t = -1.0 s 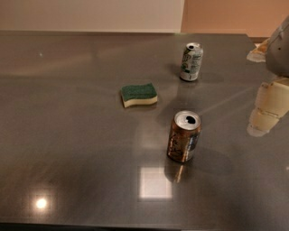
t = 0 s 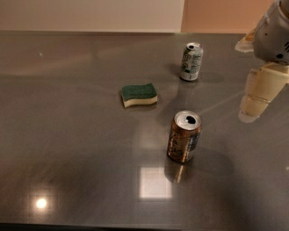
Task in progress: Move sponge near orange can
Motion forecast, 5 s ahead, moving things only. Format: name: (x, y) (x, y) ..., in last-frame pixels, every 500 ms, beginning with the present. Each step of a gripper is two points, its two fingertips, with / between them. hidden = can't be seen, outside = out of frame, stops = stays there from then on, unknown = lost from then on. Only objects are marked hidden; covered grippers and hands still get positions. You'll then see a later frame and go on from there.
robot gripper: (247, 119)/(238, 48) (226, 99)/(215, 36) (203, 81)/(192, 25) (184, 77)/(170, 27) (167, 88)/(155, 42) (161, 95)/(151, 52) (156, 95)/(149, 53) (153, 93)/(148, 53) (151, 90)/(147, 51) (153, 96)/(148, 59) (155, 106)/(149, 73)

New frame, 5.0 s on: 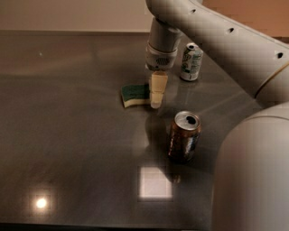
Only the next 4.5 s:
green and yellow sponge: (139, 95) (139, 95) (139, 94) (144, 91) (154, 93) (166, 97) (178, 102) (181, 112) (187, 116) (185, 120)
robot gripper: (155, 106)/(149, 73) (153, 107)/(148, 75) (151, 102)/(149, 87) (156, 98)/(154, 83) (167, 100)/(164, 85) (181, 105)/(177, 89) (196, 110)/(191, 92) (200, 120)/(193, 102) (206, 124)/(199, 106) (208, 131)/(196, 95)

